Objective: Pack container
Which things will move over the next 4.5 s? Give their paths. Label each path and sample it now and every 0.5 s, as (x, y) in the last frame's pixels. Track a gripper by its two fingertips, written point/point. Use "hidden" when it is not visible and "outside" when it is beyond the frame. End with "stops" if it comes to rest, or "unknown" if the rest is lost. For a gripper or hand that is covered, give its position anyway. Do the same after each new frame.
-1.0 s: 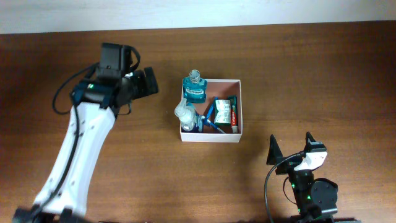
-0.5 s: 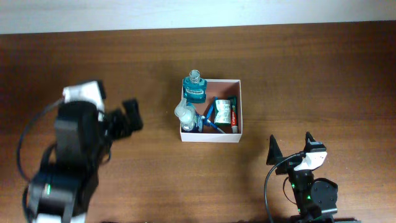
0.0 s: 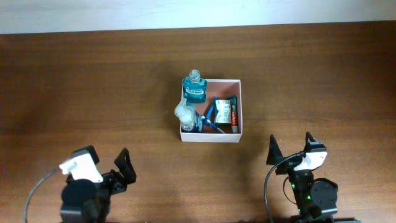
robot's left gripper: (93, 160)/(125, 150) (96, 149)/(125, 140) (95, 147)/(128, 143) stops

